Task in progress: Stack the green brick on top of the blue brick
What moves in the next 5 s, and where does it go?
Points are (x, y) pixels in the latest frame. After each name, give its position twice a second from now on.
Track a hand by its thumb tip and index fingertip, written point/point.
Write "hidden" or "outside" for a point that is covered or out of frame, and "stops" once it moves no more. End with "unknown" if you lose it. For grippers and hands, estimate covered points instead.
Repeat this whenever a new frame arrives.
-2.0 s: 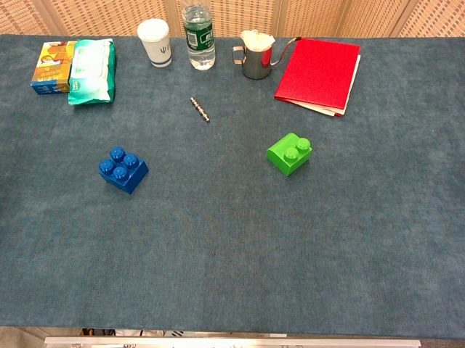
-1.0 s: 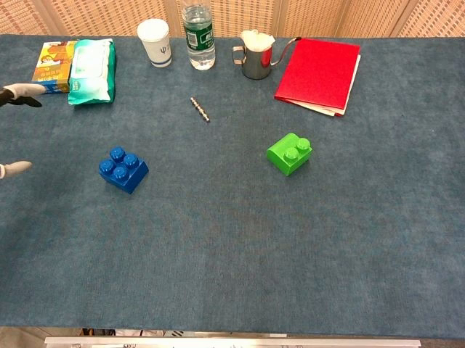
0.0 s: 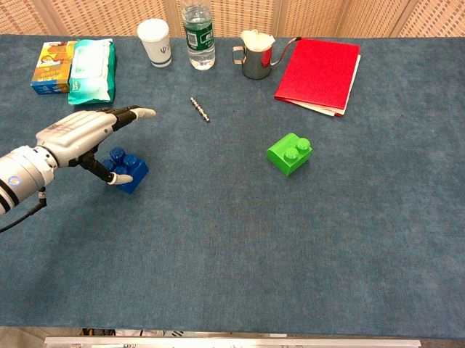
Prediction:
blue brick: (124, 170) (124, 170) (111, 159) (105, 152) (110, 149) (148, 142) (190, 152) (197, 158) stops
left robot hand: (132, 178)/(155, 113) (142, 186)/(168, 124) (116, 174)/(135, 114) (100, 167)/(117, 119) (109, 165)/(120, 129) (146, 158)/(160, 122) (187, 167)/(202, 132) (194, 172)/(211, 133) (195, 168)/(216, 116) (167, 145)/(187, 82) (61, 121)/(59, 47)

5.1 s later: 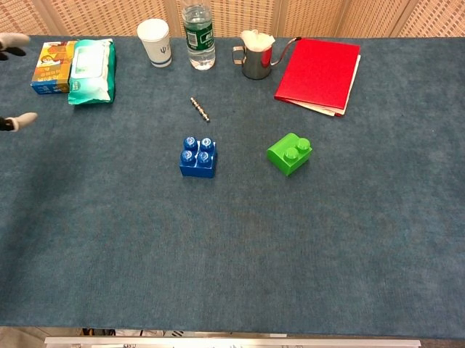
green brick: (290, 154) (290, 154) (290, 154) (290, 154) (290, 154) (289, 153) (279, 146) (243, 136) (232, 170) (226, 180) (231, 165)
right robot hand: outside (408, 136)/(378, 83) (351, 145)/(318, 104) (321, 155)/(288, 122) (306, 165)/(274, 137) (296, 168)/(267, 143) (286, 161)/(261, 136) (251, 152)/(222, 124) (243, 186)/(209, 160) (237, 195)/(204, 173) (240, 180)/(211, 157)

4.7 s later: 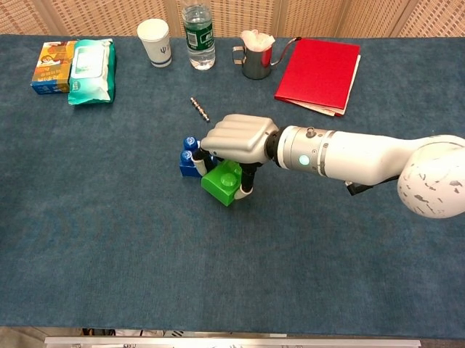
green brick: (225, 181) (236, 154) (231, 123) (220, 122) (206, 130) (202, 133) (199, 136) (198, 140) (198, 124) (187, 112) (175, 115)
right robot hand: (235, 196)/(203, 174) (244, 169)/(217, 145) (238, 138)/(213, 109) (224, 138)/(200, 110) (208, 146)/(187, 117) (201, 148)/(183, 119) (197, 151)/(180, 122) (196, 155)/(180, 126) (196, 140)/(180, 110) (185, 127)/(169, 96) (172, 129)/(157, 100)

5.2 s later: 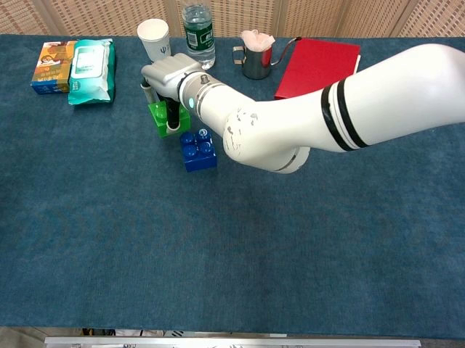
blue brick: (199, 150) (199, 150) (201, 150) (210, 154) (214, 155) stops
green brick: (170, 117) (159, 130) (166, 141) (177, 152) (173, 145) (192, 138) (210, 137) (212, 140) (212, 143) stops
right robot hand: (167, 131)/(152, 103) (158, 143)/(142, 117) (166, 155)/(147, 130) (180, 167)/(156, 142) (177, 160)/(151, 134) (197, 153)/(169, 128) (216, 152)/(189, 128) (218, 155)/(191, 132) (218, 156)/(191, 134) stops

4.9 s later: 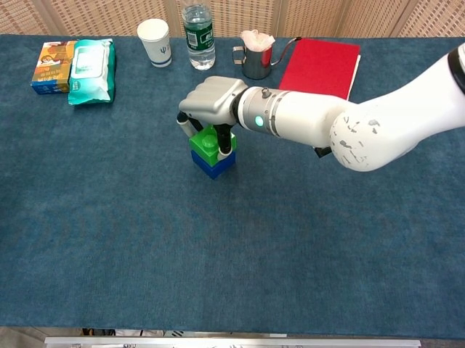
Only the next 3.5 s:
right robot hand: (219, 158)/(192, 136) (219, 161)/(193, 139) (220, 163)/(193, 142) (222, 163)/(192, 139) (234, 140)/(186, 97) (296, 106)/(264, 62) outside outside

